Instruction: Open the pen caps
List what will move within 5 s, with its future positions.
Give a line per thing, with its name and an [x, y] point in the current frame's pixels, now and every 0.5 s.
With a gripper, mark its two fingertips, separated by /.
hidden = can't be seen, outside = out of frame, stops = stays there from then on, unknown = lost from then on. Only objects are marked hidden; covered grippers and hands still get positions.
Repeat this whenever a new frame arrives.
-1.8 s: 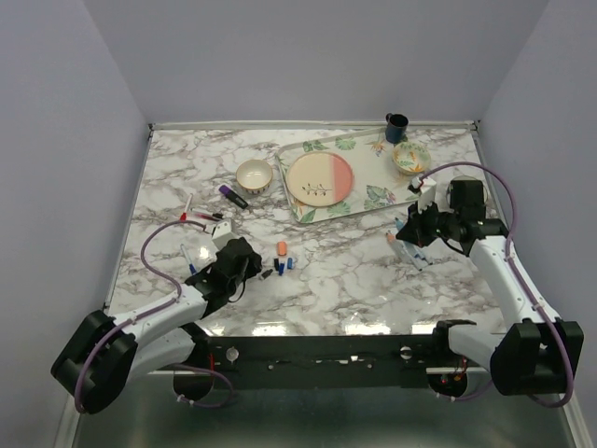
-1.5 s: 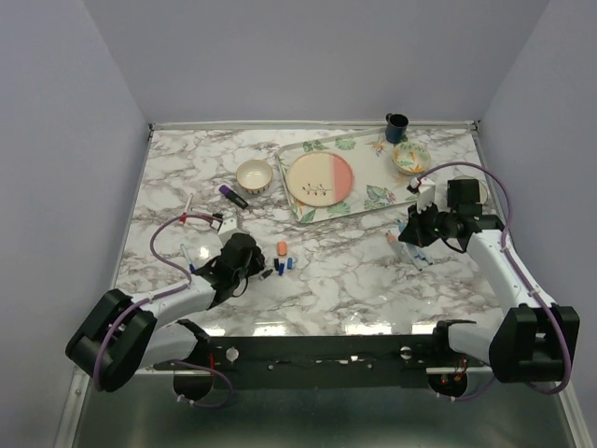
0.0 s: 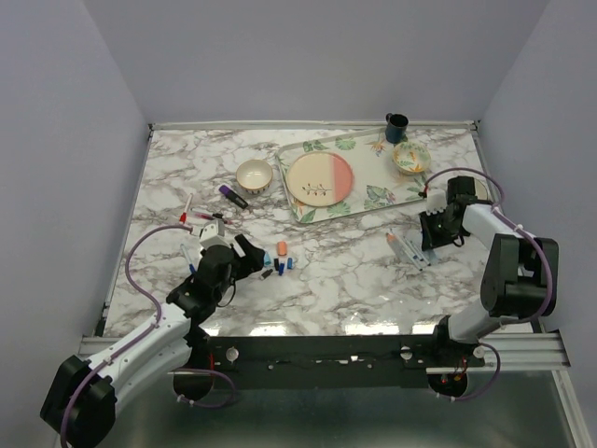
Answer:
black highlighter body with purple tip: [235, 198] [235, 198] [235, 198] [235, 198] hidden [235, 198] [235, 198] [234, 199] [231, 203] [238, 219] [261, 244]
robot's left gripper: [241, 258]/[262, 250] [239, 258]/[261, 251] [232, 262]/[256, 252] [227, 245]/[252, 233] [236, 208]/[246, 202] [224, 198]/[229, 193] [216, 199]/[227, 188] [219, 196]/[228, 187] [220, 196]/[225, 192] [214, 201]/[218, 196] [247, 230]/[251, 227]
robot's right gripper: [424, 248]/[428, 247] [421, 250]/[430, 248] [420, 243]/[434, 239] [419, 227]/[433, 220] [415, 226]/[429, 218] [414, 226]/[427, 218] [414, 227]/[427, 218] [414, 227]/[427, 218] [413, 227]/[426, 219] [409, 229]/[421, 218] [392, 256]/[399, 231]

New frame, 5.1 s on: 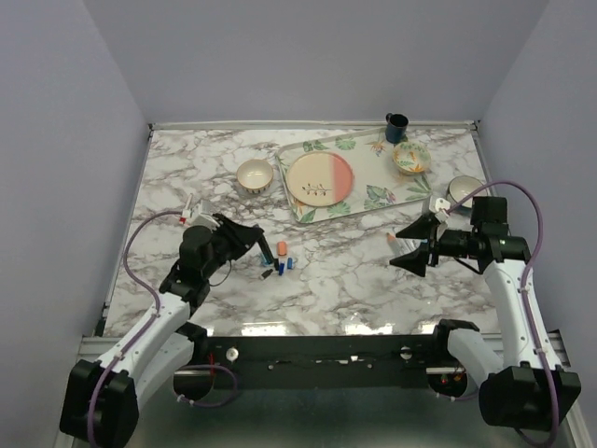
black highlighter body with purple tip: [266, 249] [303, 252] [340, 254] [354, 255] [362, 255] [361, 257] [361, 258] [360, 258] [362, 258] [372, 258] [385, 256]
robot's left gripper: [257, 232]/[261, 229] [305, 248]/[309, 246] [338, 238]/[343, 235] [349, 242]/[355, 239] [349, 240]/[355, 237] [346, 240]/[354, 235] [347, 239]/[352, 236] [277, 222]/[280, 217] [246, 258]/[250, 254] [247, 274]/[252, 270] [256, 264]/[261, 260]
robot's right gripper: [390, 259]/[396, 234] [372, 275]/[373, 250] [362, 272]/[366, 250] [355, 265]/[362, 249] [358, 257]/[358, 257] [357, 261]/[357, 261] [357, 263]/[357, 263] [357, 269]/[357, 269] [365, 263]/[365, 263] [379, 264]/[379, 264] [387, 263]/[395, 254]

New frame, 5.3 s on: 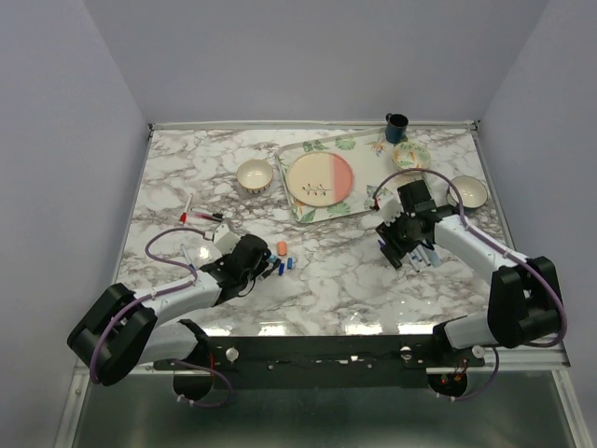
thin white marker body: [204, 213] [204, 213] [204, 213] hidden [204, 213] [204, 213] [204, 213] [204, 212] [206, 211] [216, 212] [263, 234]
small black marker cap: [217, 216] [217, 216] [217, 216] hidden [217, 216] [217, 216] [217, 216] [217, 216] [219, 218] [226, 222] [264, 249]
robot's left gripper: [259, 262]/[264, 257] [252, 267]/[265, 257] [223, 266]/[245, 247] [209, 225]/[212, 220] [208, 207]/[209, 206] [209, 209]/[212, 206] [208, 212]/[212, 208] [208, 215]/[212, 211] [211, 212]/[211, 212] [220, 212]/[220, 212] [267, 233]/[267, 233]
robot's right gripper: [392, 253]/[401, 244] [392, 244]/[402, 235] [389, 245]/[399, 235] [388, 245]/[398, 235] [387, 245]/[397, 235] [387, 245]/[397, 235] [387, 245]/[397, 235] [387, 245]/[397, 235] [387, 245]/[397, 235] [384, 245]/[393, 234] [374, 268]/[376, 249]

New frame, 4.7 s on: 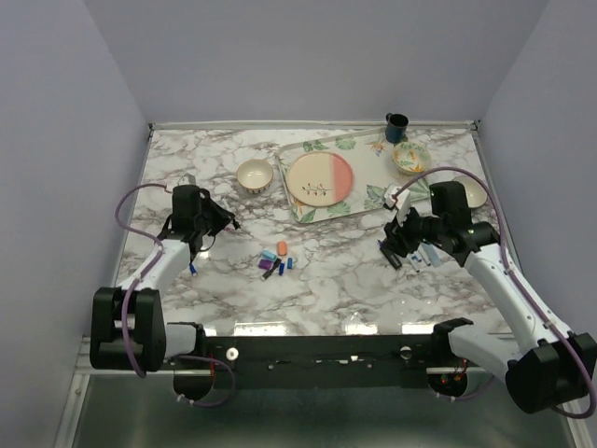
thin white marker body: [229, 213] [286, 248] [318, 275] [339, 290] [351, 289] [352, 269] [354, 252] hidden hidden [376, 238] [395, 223]
small black marker cap: [236, 225] [283, 265] [310, 293] [328, 306] [339, 305] [344, 287] [348, 272] hidden hidden hidden hidden
robot's left gripper: [233, 215]/[233, 215] [290, 252]/[290, 252] [318, 286]/[318, 286] [340, 300]/[340, 300] [350, 305]/[350, 305] [355, 291]/[355, 291] [352, 257]/[352, 257] [366, 251]/[366, 251] [364, 251]/[377, 256] [373, 260]/[373, 260] [377, 260]/[377, 260]
robot's right gripper: [380, 245]/[387, 232] [374, 277]/[373, 257] [374, 290]/[370, 266] [374, 293]/[370, 267] [375, 296]/[369, 270] [367, 277]/[367, 256] [360, 240]/[369, 232] [359, 237]/[364, 235] [363, 234]/[363, 234] [365, 233]/[365, 233] [381, 228]/[381, 228]

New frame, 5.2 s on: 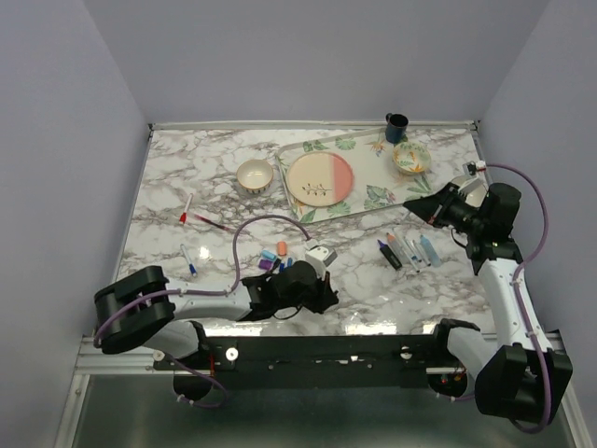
thin white marker body: [409, 212] [405, 224] [409, 234] [411, 245] [415, 251] stops
robot's left gripper: [337, 299]/[337, 299] [305, 285]/[305, 285] [263, 274]/[263, 274] [248, 277]/[250, 277] [245, 277]/[256, 273] [239, 273]/[261, 266] [227, 252]/[252, 241] [214, 239]/[238, 225] [211, 233]/[234, 218] [208, 229]/[231, 213] [207, 223]/[220, 211]
robot's right gripper: [407, 203]/[407, 203] [401, 213]/[401, 213] [403, 224]/[403, 224] [409, 236]/[409, 236] [411, 246]/[412, 246] [409, 248]/[416, 246] [412, 230]/[421, 225] [408, 225]/[417, 217] stops

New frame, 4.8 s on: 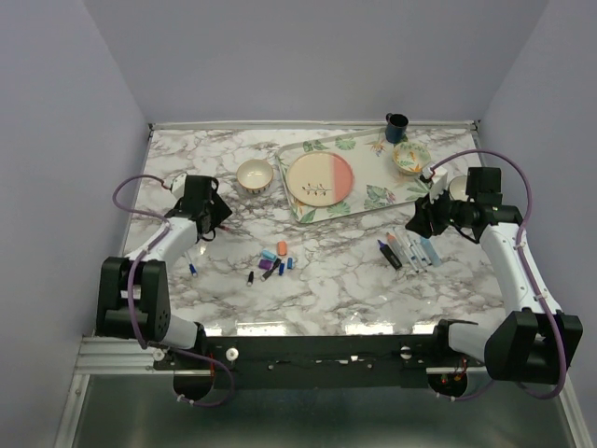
slim red pen: [211, 222] [211, 222] [209, 223] [217, 223] [254, 229] [292, 235] [329, 240] [360, 241] [377, 237] [388, 232] [390, 227]
robot's left gripper: [204, 227]/[223, 212] [209, 228]/[218, 219] [213, 224]/[213, 224] [218, 219]/[218, 219] [252, 223]/[252, 223] [301, 243]/[301, 243] [328, 250]/[328, 250] [359, 251]/[359, 251] [380, 246]/[380, 246] [388, 243]/[388, 243] [385, 236]/[397, 241]
robot's right gripper: [406, 226]/[414, 217] [406, 226]/[414, 218] [406, 226]/[414, 218] [405, 226]/[413, 217] [400, 228]/[407, 218] [396, 231]/[401, 219] [390, 236]/[394, 223] [388, 239]/[390, 224] [386, 238]/[388, 225] [385, 235]/[386, 228] [386, 229]/[386, 229]

